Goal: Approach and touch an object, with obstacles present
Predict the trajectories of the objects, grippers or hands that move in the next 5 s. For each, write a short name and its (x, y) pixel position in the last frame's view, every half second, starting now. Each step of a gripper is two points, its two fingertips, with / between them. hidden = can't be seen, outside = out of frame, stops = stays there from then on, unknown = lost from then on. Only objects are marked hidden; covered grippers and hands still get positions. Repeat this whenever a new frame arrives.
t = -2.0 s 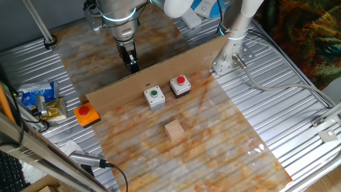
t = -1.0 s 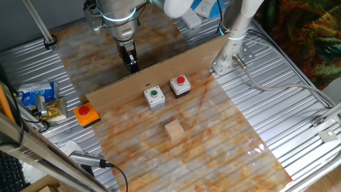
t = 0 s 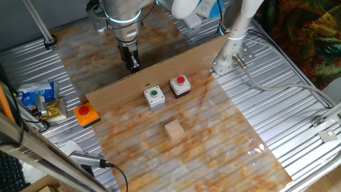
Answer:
gripper: (133, 74)/(128, 66) (131, 71)/(130, 69) (131, 69)/(131, 69) (132, 66)/(132, 66) (132, 61)/(132, 61) (133, 58)/(133, 58) (135, 58)/(135, 58) (137, 58)/(137, 58) (137, 60)/(137, 60) (134, 63)/(134, 63) (133, 66)/(133, 66)

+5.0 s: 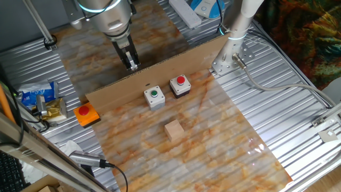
gripper: (133, 66)/(133, 66) (133, 69)/(133, 69) (133, 70)/(133, 70) (133, 70)/(133, 70) (133, 70)/(133, 70) (133, 70)/(133, 70) (133, 70)/(133, 70) (134, 69)/(134, 69) (141, 68)/(141, 68) (150, 76)/(150, 76) (162, 82)/(162, 82)

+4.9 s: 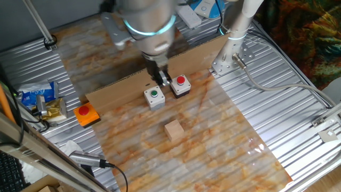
gripper: (160, 81)/(160, 81) (167, 85)/(167, 85) (169, 88)/(169, 88) (170, 91)/(170, 91) (171, 94)/(171, 94) (171, 94)/(171, 94) (171, 94)/(171, 94) (171, 94)/(171, 94) (172, 94)/(172, 94) (171, 95)/(171, 95) (169, 99)/(169, 99)

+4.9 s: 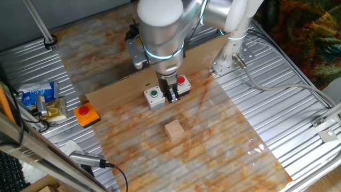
gripper: (169, 99)/(169, 99) (166, 102)/(166, 102) (165, 106)/(165, 106) (163, 110)/(163, 110) (163, 113)/(163, 113) (162, 115)/(162, 115) (163, 118)/(163, 118) (163, 118)/(163, 118) (163, 119)/(163, 119) (165, 120)/(165, 120) (166, 121)/(166, 121)

